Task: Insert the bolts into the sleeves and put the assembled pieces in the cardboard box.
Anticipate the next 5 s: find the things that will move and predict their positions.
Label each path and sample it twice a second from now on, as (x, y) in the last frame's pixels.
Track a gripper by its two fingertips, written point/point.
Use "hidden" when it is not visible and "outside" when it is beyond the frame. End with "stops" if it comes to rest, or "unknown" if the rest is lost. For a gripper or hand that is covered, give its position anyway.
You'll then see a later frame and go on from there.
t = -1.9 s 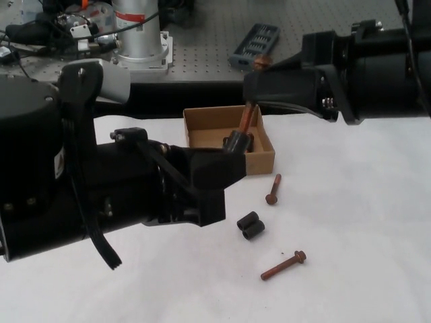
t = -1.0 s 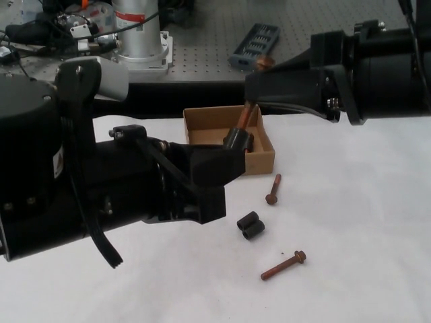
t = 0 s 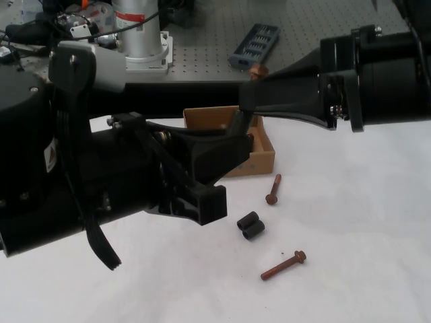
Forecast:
rusty bolt: (245, 108) (216, 122) (213, 124) (200, 114) (210, 128) (214, 143) stops
black sleeve: (238, 126) (222, 106) (218, 108) (204, 106) (212, 124) (216, 140) stops
robot's left gripper: (222, 105)/(235, 109) (212, 88)/(225, 92) (207, 81)/(221, 86) (194, 86)/(203, 87) (219, 106)/(226, 107) (214, 108)/(231, 110) (215, 100)/(216, 100) (165, 101)/(166, 101) (79, 241)/(80, 241) (59, 240)/(60, 240) (59, 240)/(60, 240)
robot's right gripper: (244, 99)/(247, 101) (238, 96)/(255, 108) (272, 129)/(289, 136) (345, 159)/(355, 161) (359, 159)/(361, 159) (359, 159)/(361, 159) (361, 162)/(363, 162) (379, 177)/(380, 177) (384, 193)/(385, 193) stops

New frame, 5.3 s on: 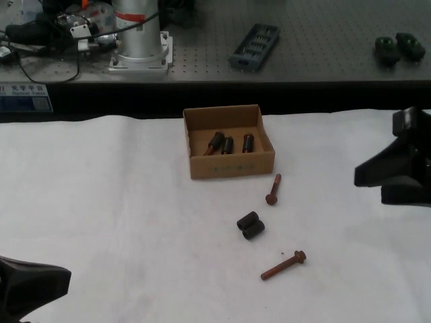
rusty bolt: (284, 266) (284, 266) (284, 266) (284, 266) (284, 266) (284, 266) (285, 266) (287, 261) (302, 245) (336, 227) (370, 210)
robot's left gripper: (62, 241)/(63, 241) (62, 241)/(63, 241) (65, 202)/(66, 202) (65, 201)/(65, 202) (65, 201)/(65, 202) (65, 201)/(65, 202) (65, 201)/(65, 202) (65, 201)/(65, 202) (78, 209)/(79, 210) (145, 212)/(163, 220) (228, 190)/(243, 201)
robot's right gripper: (363, 176)/(384, 193) (339, 153)/(357, 172) (298, 204)/(317, 224) (287, 235)/(302, 256) (282, 251)/(297, 273) (281, 257)/(295, 279) (284, 263)/(291, 274) (289, 262)/(291, 266) (293, 220)/(297, 222) (354, 189)/(359, 190) (381, 195)/(385, 195)

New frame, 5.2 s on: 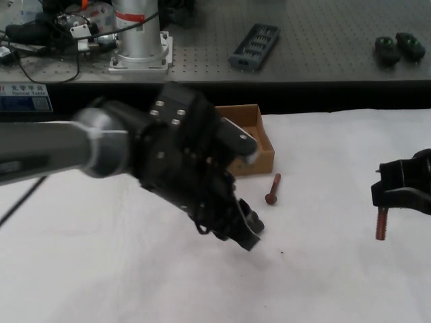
rusty bolt: (383, 203) (385, 201) (392, 198) (396, 195) (398, 195) (399, 194) (387, 188) (373, 180) (350, 164) (314, 137) (279, 109)
black sleeve: (254, 230) hidden hidden (254, 230) hidden (255, 231) (249, 234) (240, 237) (236, 229) (239, 204) (243, 179)
black sleeve: (247, 221) hidden hidden hidden hidden hidden hidden hidden (236, 211) stops
robot's left gripper: (245, 191)/(259, 204) (264, 199)/(275, 213) (264, 196)/(275, 210) (269, 196)/(280, 209) (269, 198)/(280, 211) (258, 218)/(270, 230) (259, 218)/(265, 225) (255, 194)/(262, 202) (236, 206)/(243, 215) (248, 168)/(256, 176) (242, 160)/(251, 167)
robot's right gripper: (382, 194)/(387, 194) (385, 193)/(389, 193) (390, 190)/(394, 191) (394, 188)/(399, 189) (397, 187)/(402, 188) (398, 187)/(403, 187) (398, 187)/(403, 187) (397, 185)/(402, 185) (327, 149)/(330, 151) (260, 102)/(263, 104) (272, 94)/(274, 96)

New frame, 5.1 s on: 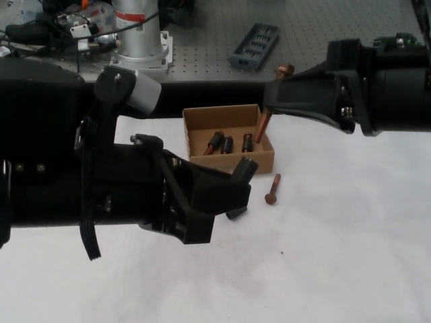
rusty bolt: (213, 144) (213, 144) (213, 144) hidden hidden hidden hidden hidden (213, 144) (212, 145) (202, 143)
black sleeve: (216, 140) (216, 140) (216, 140) hidden hidden hidden hidden hidden (216, 140) (215, 141) (203, 138)
rusty bolt: (272, 104) (268, 106) (267, 106) (262, 109) (257, 111) (253, 113) (238, 130) (226, 117) (215, 104) (219, 135) (224, 144)
black sleeve: (243, 174) (243, 170) (246, 154) (247, 141) (248, 128) (245, 131) (245, 116) (232, 106) (218, 97) (222, 131) (226, 142)
robot's left gripper: (240, 157)/(249, 164) (237, 155)/(247, 161) (241, 136)/(251, 142) (238, 130)/(247, 136) (236, 108)/(246, 114) (234, 112)/(245, 118) (237, 99)/(247, 105) (224, 104)/(234, 111) (218, 95)/(225, 98) (224, 114)/(230, 116) (220, 108)/(234, 111)
robot's right gripper: (272, 93)/(275, 96) (271, 94)/(274, 97) (271, 94)/(273, 97) (269, 98)/(271, 101) (258, 102)/(260, 105) (253, 106)/(256, 108) (261, 94)/(275, 108) (326, 122)/(341, 131) (360, 152)/(367, 154) (363, 153)/(365, 153) (364, 152)/(366, 153)

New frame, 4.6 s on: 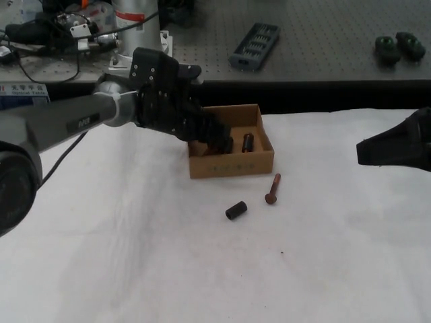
rusty bolt: (211, 145) (199, 142) (192, 141) stops
black sleeve: (214, 141) (200, 137) (191, 135) stops
rusty bolt: (220, 141) (225, 145) (228, 147) stops
black sleeve: (222, 137) (226, 143) (229, 146) stops
bolt with black sleeve: (227, 147) (235, 148) (240, 149) stops
robot's left gripper: (224, 113)/(231, 115) (220, 106)/(234, 109) (208, 110)/(208, 110) (183, 127)/(183, 127) (119, 218)/(120, 219) (82, 226)/(83, 227) (86, 205)/(86, 205) (81, 202)/(81, 202) (81, 202)/(81, 203) (81, 202)/(81, 202) (82, 194)/(83, 195)
robot's right gripper: (364, 152)/(365, 153) (364, 152)/(366, 153) (364, 152)/(366, 153) (365, 156)/(366, 156) (368, 154)/(369, 154) (358, 163)/(358, 161) (304, 192)/(303, 190) (283, 176)/(279, 164) (281, 179)/(277, 166) (282, 181)/(278, 168) (286, 195)/(280, 183)

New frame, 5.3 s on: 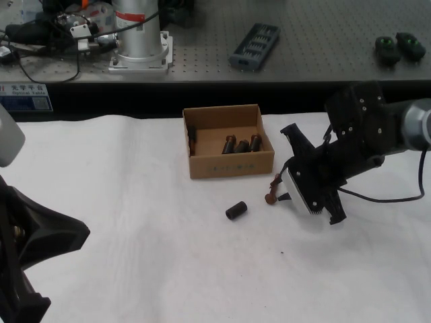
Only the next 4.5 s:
rusty bolt: (274, 190) (273, 189) (273, 189) (273, 190) (273, 190) (277, 176) (289, 169) (342, 188) (361, 193) (372, 194)
robot's left gripper: (82, 194)/(83, 195) (82, 194)/(83, 195) (82, 194)/(83, 195) (82, 194)/(83, 195) (82, 194)/(82, 194) (82, 194)/(82, 194) (91, 201)/(91, 202) (171, 186)/(181, 195) (232, 163)/(246, 177) (234, 178)/(248, 192)
robot's right gripper: (283, 196)/(278, 184) (278, 192)/(273, 180) (277, 198)/(270, 187) (277, 202)/(272, 197) (274, 201)/(272, 199) (263, 201)/(262, 198) (283, 163)/(285, 160) (334, 191)/(337, 188) (356, 180)/(359, 177) (366, 189)/(368, 186)

